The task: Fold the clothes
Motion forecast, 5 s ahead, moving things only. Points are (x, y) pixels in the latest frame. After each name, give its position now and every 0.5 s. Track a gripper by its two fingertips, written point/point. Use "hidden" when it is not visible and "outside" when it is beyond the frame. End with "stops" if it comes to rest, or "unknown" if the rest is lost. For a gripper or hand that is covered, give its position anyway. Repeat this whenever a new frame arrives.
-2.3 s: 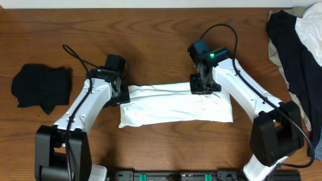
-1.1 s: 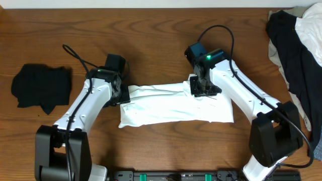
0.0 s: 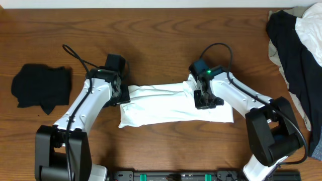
white T-shirt with green print: (180, 102) (180, 102) (180, 102) (180, 102) (180, 102) (180, 102) (180, 102) (180, 102) (181, 102) (164, 101) (144, 98)
robot's left gripper: (111, 102)/(124, 99) (111, 102)/(124, 99) (111, 102)/(124, 99) (111, 102)/(124, 99) (111, 102)/(125, 99) (111, 102)/(125, 99) (117, 97)/(133, 94) (120, 103)/(135, 100) (130, 104)/(136, 102) (121, 105)/(122, 105) (90, 104)/(90, 104)
robot's right gripper: (206, 106)/(207, 106) (183, 115)/(187, 112) (181, 112)/(184, 110) (191, 96)/(194, 95) (190, 108)/(195, 107) (182, 113)/(186, 112) (188, 98)/(195, 95) (197, 97)/(204, 94) (197, 97)/(204, 94) (202, 96)/(209, 94) (231, 93)/(239, 93)

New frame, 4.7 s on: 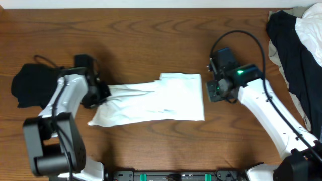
white T-shirt with green print: (152, 100) (139, 96) (152, 91) (162, 91) (172, 90) (176, 91) (176, 92) (175, 92) (175, 92) (175, 93) (175, 96)
robot's left gripper: (104, 101)/(105, 101) (98, 95)/(99, 94) (129, 76)/(130, 75) (168, 80)/(169, 80) (178, 81)/(181, 81) (186, 88)/(194, 89) (161, 70)/(169, 70) (145, 66)/(153, 66) (146, 72)/(154, 72) (151, 77)/(159, 77) (150, 91)/(156, 91)
robot's right gripper: (214, 93)/(221, 92) (236, 92)/(244, 93) (236, 94)/(244, 94) (236, 96)/(244, 96) (234, 97)/(242, 98) (234, 98)/(242, 98) (217, 95)/(224, 95) (185, 105)/(193, 101) (176, 116)/(184, 113) (196, 121)/(196, 121) (200, 117)/(201, 117)

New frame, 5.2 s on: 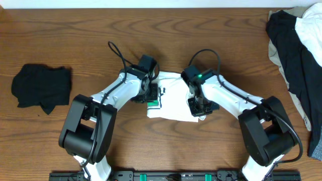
white T-shirt with green print: (176, 97) (176, 99) (173, 97) (171, 96) (168, 95) (167, 101) (171, 117) (170, 117) (170, 117) (170, 118) (172, 119)
robot's left gripper: (149, 100)/(152, 100) (148, 108)/(148, 108) (143, 92)/(146, 92) (143, 80)/(155, 80) (144, 65)/(156, 67) (142, 93)/(148, 94) (146, 118)/(151, 118) (133, 96)/(155, 97) (142, 99)/(162, 104) (152, 109)/(169, 114) (161, 117)/(169, 120)
robot's right gripper: (202, 114)/(203, 114) (211, 104)/(215, 104) (195, 87)/(202, 86) (192, 89)/(196, 88) (179, 99)/(181, 99) (181, 114)/(183, 114) (188, 110)/(190, 110) (191, 111)/(194, 110) stops

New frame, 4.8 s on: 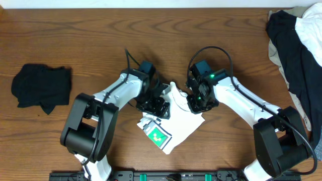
white T-shirt with green print: (171, 119) (174, 120) (173, 120) (173, 120) (174, 121) (143, 102) (112, 83) (82, 71) (52, 68) (45, 78) (43, 83)
robot's left gripper: (157, 114)/(170, 119) (163, 117)/(166, 119) (152, 112)/(169, 119) (151, 102)/(168, 109) (167, 112)/(177, 114) (167, 113)/(168, 113) (130, 82)/(131, 83) (73, 64)/(74, 63) (41, 64)/(42, 63) (27, 77)/(30, 75) (24, 90)/(37, 69)
robot's right gripper: (192, 111)/(195, 110) (192, 111)/(195, 111) (192, 112)/(196, 111) (192, 112)/(196, 111) (193, 113)/(196, 112) (195, 113)/(198, 112) (229, 92)/(234, 92) (235, 95)/(240, 95) stops

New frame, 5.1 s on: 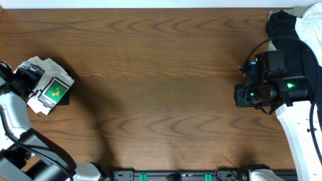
folded black garment: (42, 87) (42, 87) (43, 86) (45, 81) stops
robot's left gripper: (28, 87)/(40, 67) (34, 86)/(44, 67) (40, 97)/(45, 78) (38, 72)/(49, 57) (48, 57)/(64, 46) (65, 74)/(78, 61) (63, 62)/(77, 51) (92, 66)/(117, 63) (87, 77)/(113, 75) (80, 94)/(111, 96) (83, 108)/(113, 110)
robot's right gripper: (235, 97)/(241, 97) (235, 98)/(241, 97) (235, 99)/(241, 98) (236, 98)/(242, 98) (236, 99)/(243, 98) (236, 99)/(243, 99) (231, 97)/(248, 96) (224, 73)/(251, 71) (226, 76)/(254, 72) (249, 103)/(282, 104) (247, 128)/(278, 130)

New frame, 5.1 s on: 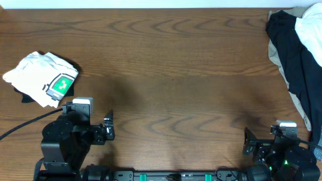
robot's left gripper: (83, 108)/(113, 110) (83, 108)/(113, 110) (83, 108)/(113, 110) (83, 108)/(113, 110) (83, 108)/(113, 110) (83, 108)/(113, 110) (83, 108)/(113, 110) (83, 108)/(113, 110) (81, 109)/(112, 112) (89, 113)/(117, 115) (91, 100)/(117, 101)
robot's right gripper: (247, 128)/(278, 130) (251, 131)/(283, 134) (255, 121)/(286, 126) (237, 100)/(264, 100) (233, 101)/(260, 100) stops

